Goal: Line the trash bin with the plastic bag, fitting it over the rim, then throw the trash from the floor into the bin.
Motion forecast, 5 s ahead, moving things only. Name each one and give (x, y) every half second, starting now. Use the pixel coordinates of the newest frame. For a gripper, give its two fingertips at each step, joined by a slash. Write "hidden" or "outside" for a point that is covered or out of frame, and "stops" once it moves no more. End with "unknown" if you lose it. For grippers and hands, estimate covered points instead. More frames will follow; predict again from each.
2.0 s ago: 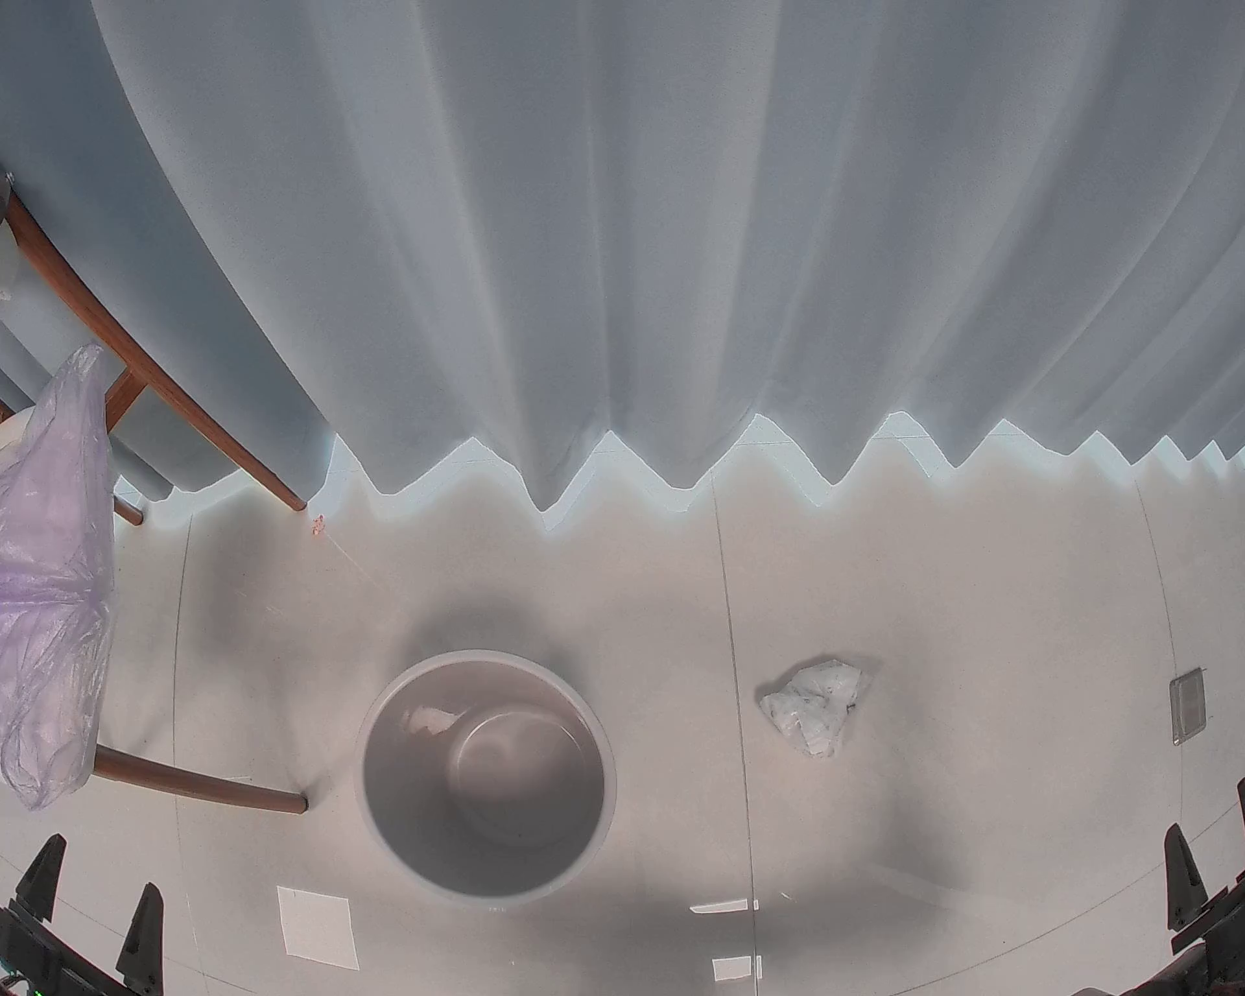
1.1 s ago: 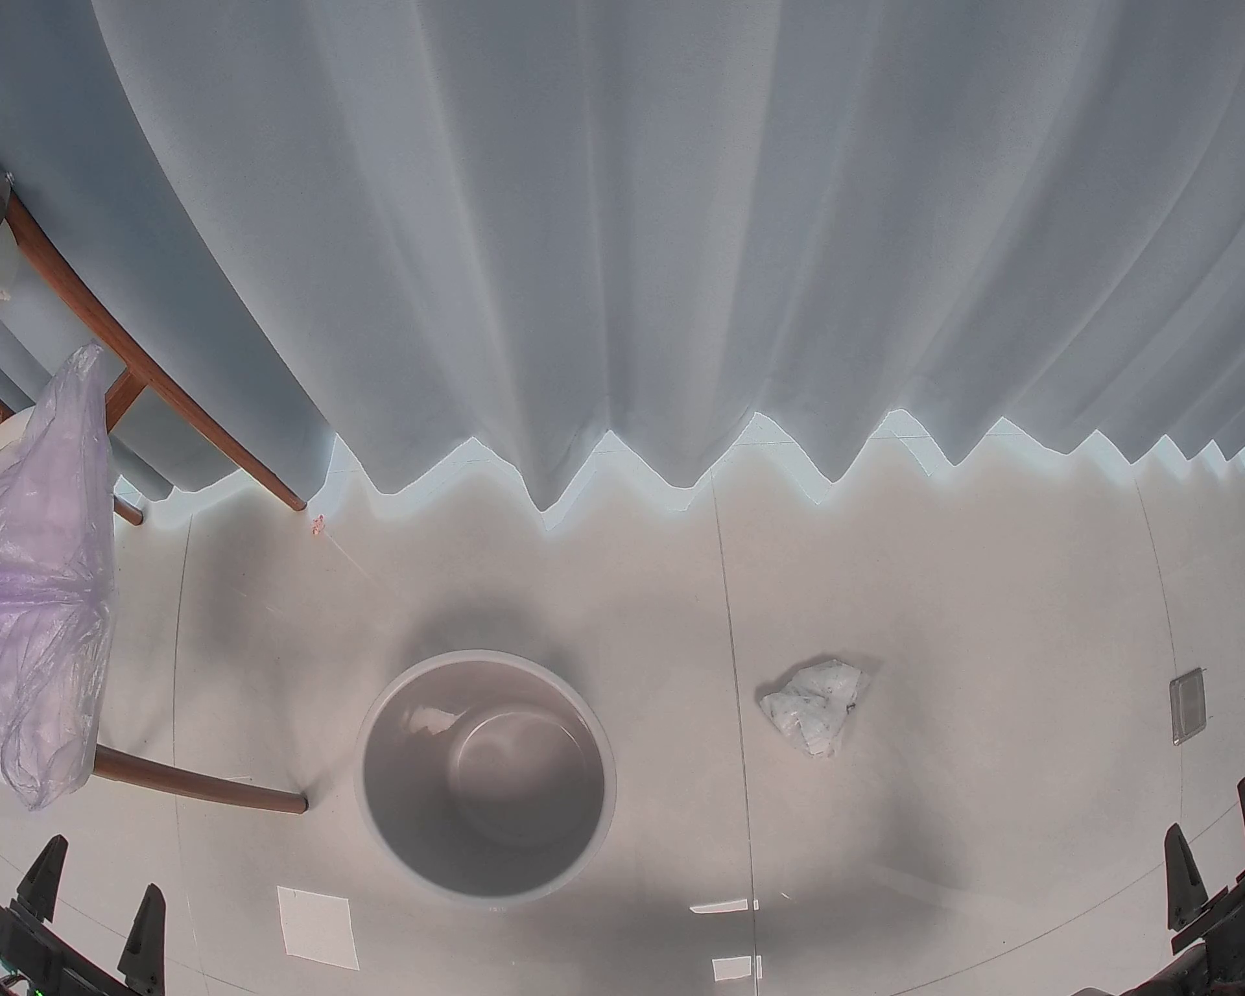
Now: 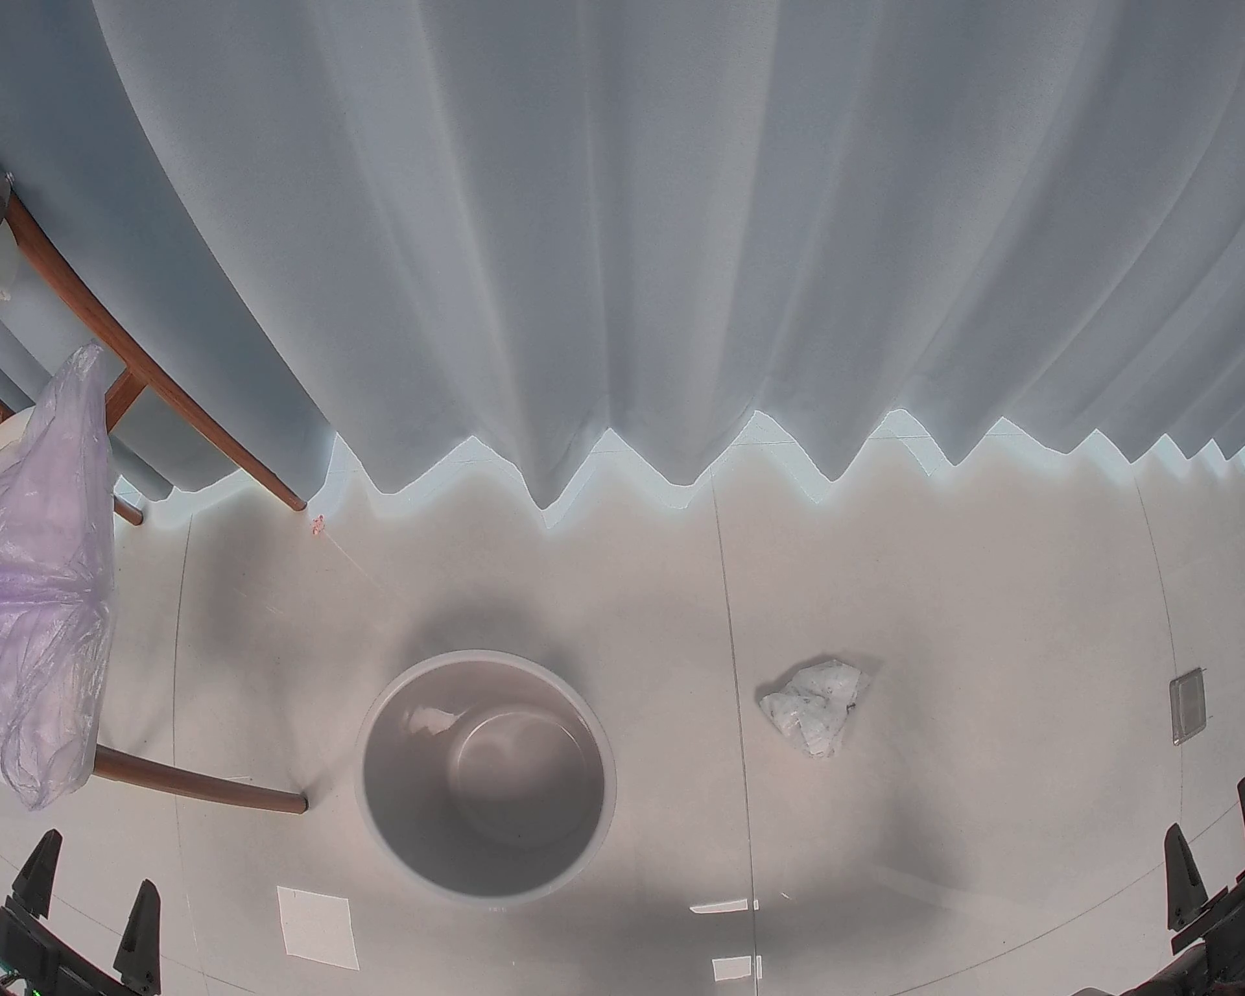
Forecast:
robot's left gripper: (59, 834)/(149, 885) (59, 834)/(151, 886) (58, 833)/(150, 885) (58, 833)/(150, 886) (57, 832)/(149, 885) (59, 834)/(151, 886) (55, 831)/(147, 883) outside/(73, 793) outside/(37, 784) outside/(51, 798) outside/(55, 756)

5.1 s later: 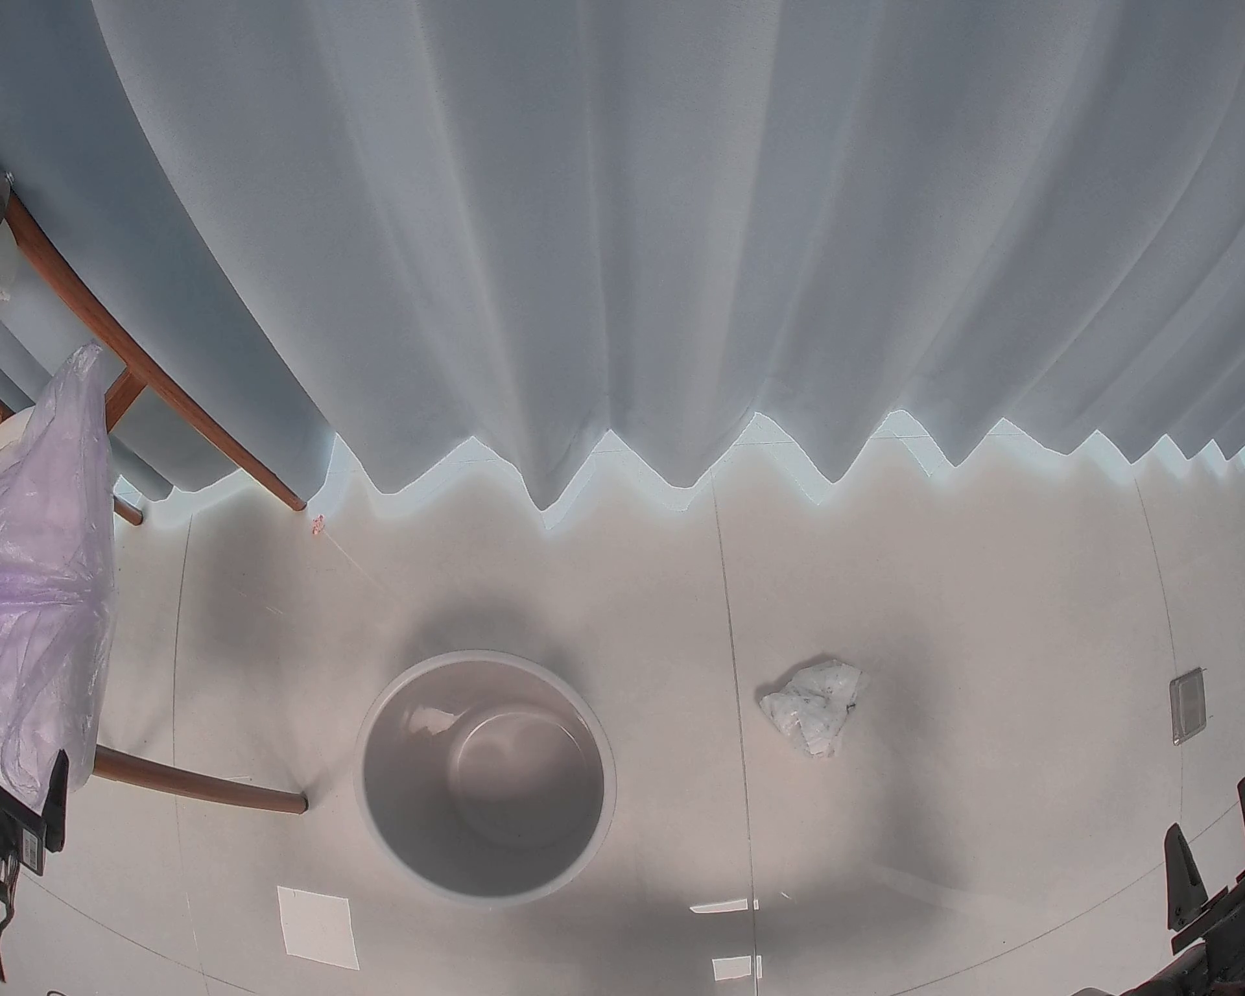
purple plastic bag: (53, 593) (53, 593) (53, 593) (53, 593) (53, 592) (52, 587) (58, 577) (95, 580) (130, 590) (195, 566) (239, 482)
robot's left gripper: outside/(60, 753) outside/(83, 699) (29, 593)/(116, 679) (40, 573)/(123, 655) (35, 567)/(117, 647) (63, 603)/(80, 620) (84, 603)/(88, 605) (145, 635)/(148, 637) (175, 656)/(177, 659) (161, 723)/(158, 730) (18, 700)/(5, 710)

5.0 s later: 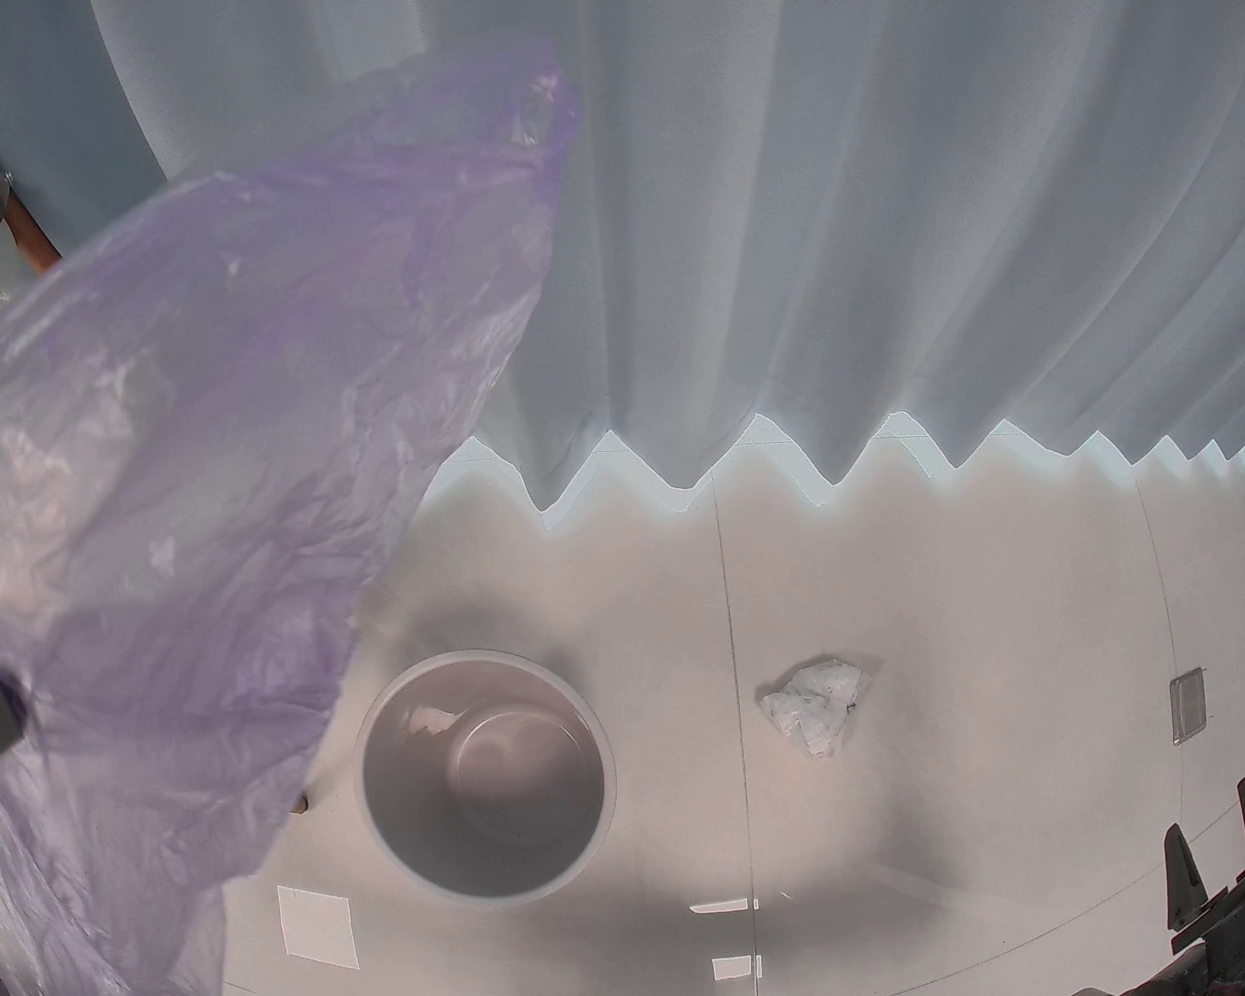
purple plastic bag: (231, 473) (348, 610) (476, 688) (503, 671) (456, 656) (409, 641) (403, 646) (439, 682) (477, 703) (498, 713) (504, 727)
robot's left gripper: (9, 696)/outside (197, 853)/(188, 866) (297, 862)/(292, 876) (320, 814)/(317, 825) (302, 765)/(300, 775) (289, 711)/(288, 719) (318, 704)/(318, 710) (361, 741)/(362, 747) (405, 766)/(408, 771) (423, 761)/(425, 765) (438, 765)/(441, 768)

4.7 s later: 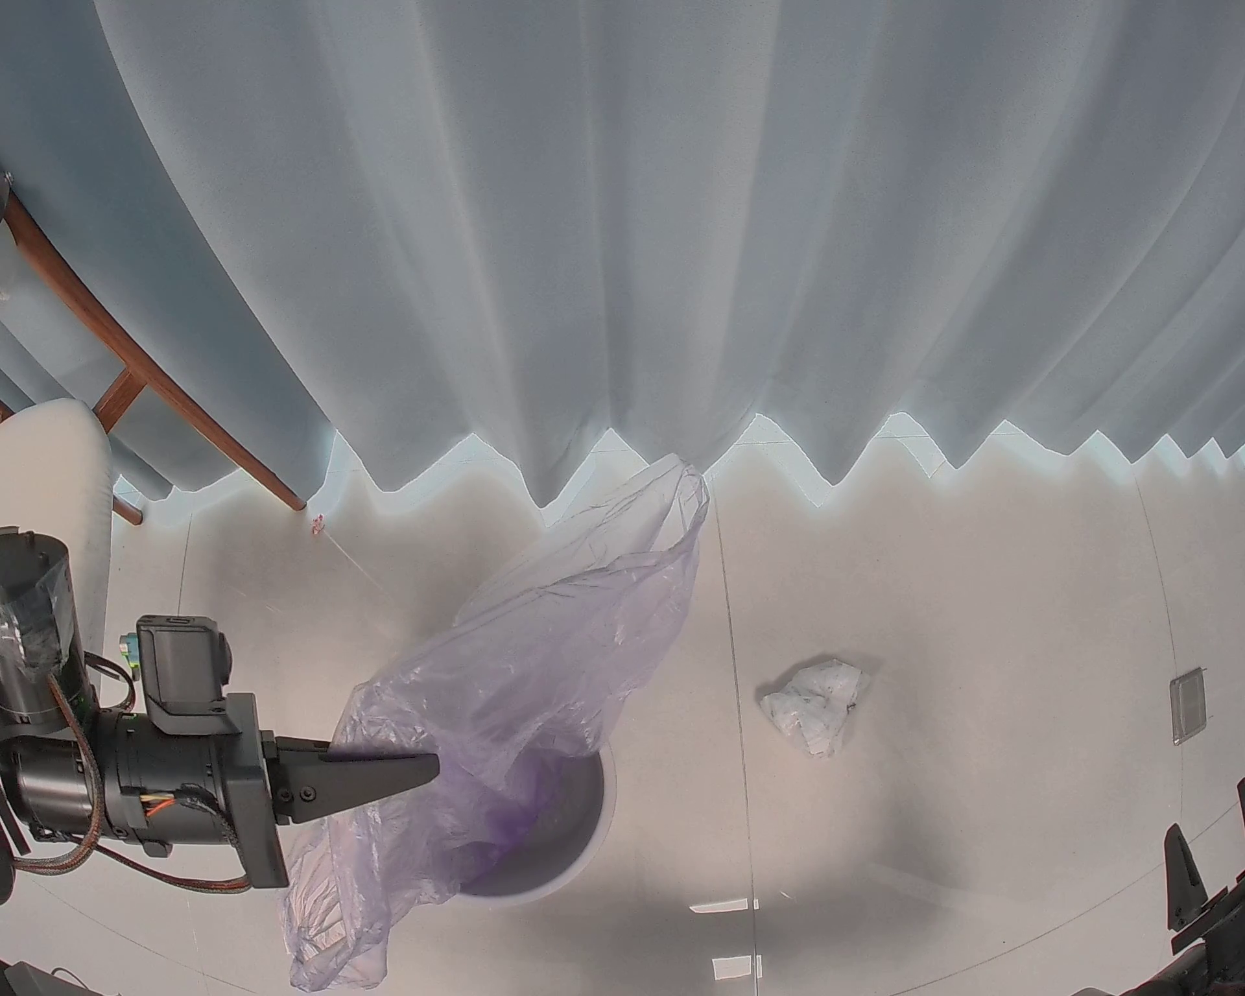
purple plastic bag: (502, 720) (506, 733) (510, 732) (515, 732) (526, 728) (535, 728) stops
robot's left gripper: (430, 762)/(432, 766) (443, 770)/(447, 773) (442, 778)/(445, 781) (444, 788)/(448, 791) (443, 803)/(446, 806) (450, 788)/(453, 791) (437, 794)/(441, 796) (439, 793)/(443, 796) (449, 784)/(452, 787) (452, 786)/(456, 789) (455, 776)/(458, 779)
robot's right gripper: (1174, 831)/(1240, 789) (1174, 831)/(1240, 789) (1174, 831)/(1240, 789) (1174, 831)/(1240, 789) (1174, 831)/(1240, 789) (1174, 831)/(1240, 789) (1174, 831)/(1240, 789) (1177, 828)/(1242, 789) (1175, 830)/(1243, 788) (1181, 823)/outside (1205, 804)/outside

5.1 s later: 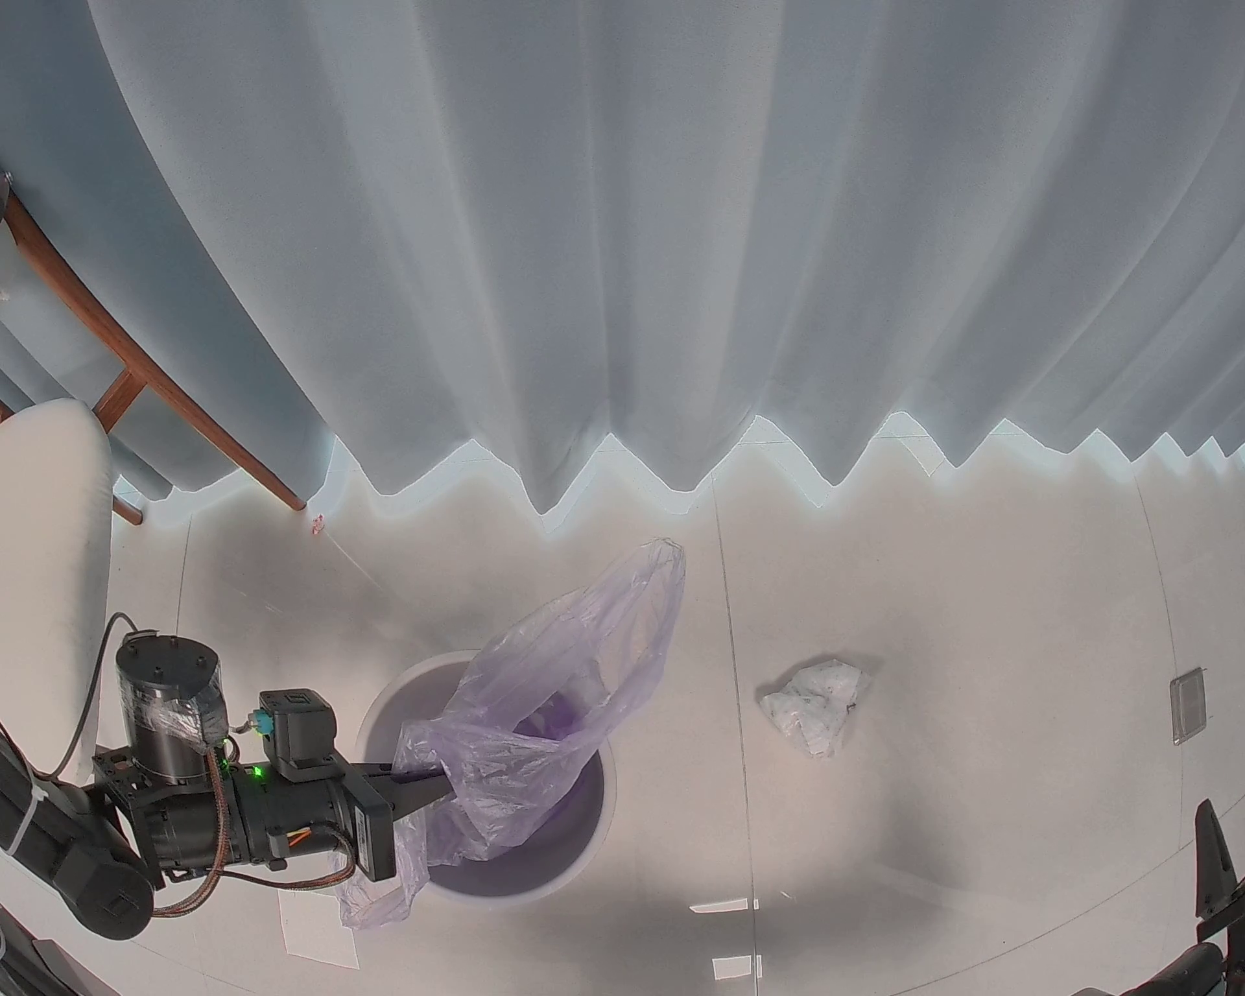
purple plastic bag: (539, 728) (537, 728) (539, 727) (540, 725) (541, 724) (556, 741) (560, 748) (560, 749) (558, 753) (552, 759) (554, 763)
robot's left gripper: (455, 773)/(458, 776) (454, 776)/(458, 779) (454, 775)/(458, 778) (450, 760)/(454, 763) (459, 771)/(463, 774) (484, 804)/(488, 808) (486, 815)/(491, 818) (486, 815)/(490, 818) (487, 817)/(491, 821) (483, 829)/(488, 833) (485, 838)/(489, 842)
robot's right gripper: (1206, 805)/outside outside (1213, 691)/(1236, 655) (1115, 720)/(1146, 678) (1045, 677)/(1063, 674) (969, 733)/(1009, 730) (937, 763)/(990, 758) (915, 674)/(972, 688) (901, 677)/(970, 684) (891, 715)/(961, 710) (857, 710)/(931, 706)

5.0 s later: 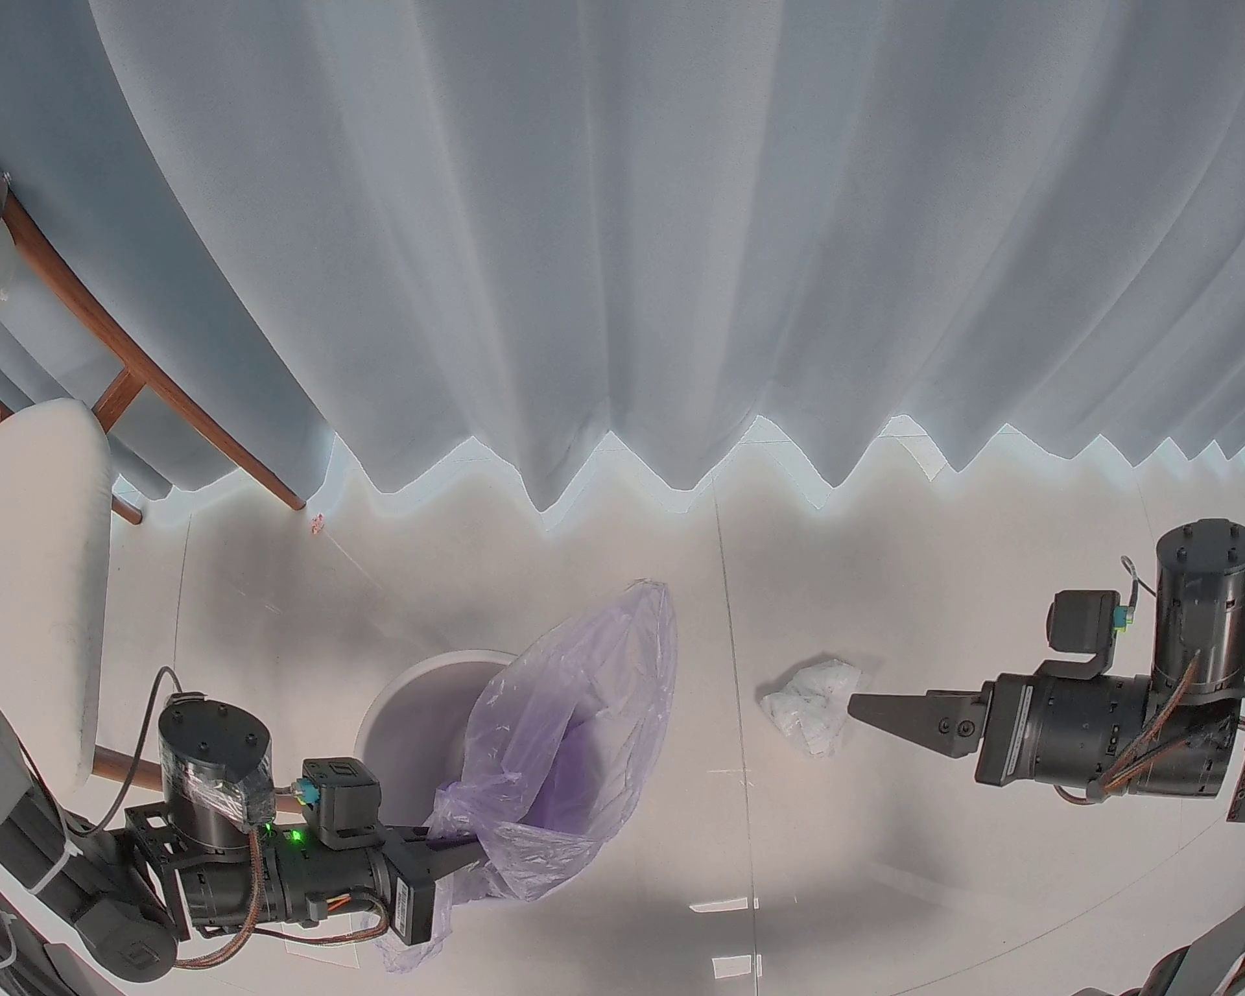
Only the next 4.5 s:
purple plastic bag: (554, 763) (558, 772) (570, 786) (576, 792) (579, 790) (582, 788) (588, 789) (596, 797) (603, 809) (607, 805)
robot's left gripper: (485, 838)/(489, 842) (485, 859)/(489, 863) (496, 887)/(500, 892) (501, 893)/(505, 898) (500, 884)/(504, 888) (501, 879)/(505, 883) (505, 869)/(509, 874) (508, 864)/(512, 868) (510, 872)/(514, 877) (519, 877)/(523, 882)
robot's right gripper: (857, 710)/(931, 706) (809, 746)/(887, 735) (713, 836)/(799, 797) (657, 789)/(753, 765) (683, 712)/(784, 699) (672, 687)/(774, 674) (714, 703)/(720, 703) (734, 721)/(740, 722) (740, 739)/(745, 739) (741, 715)/(747, 715)

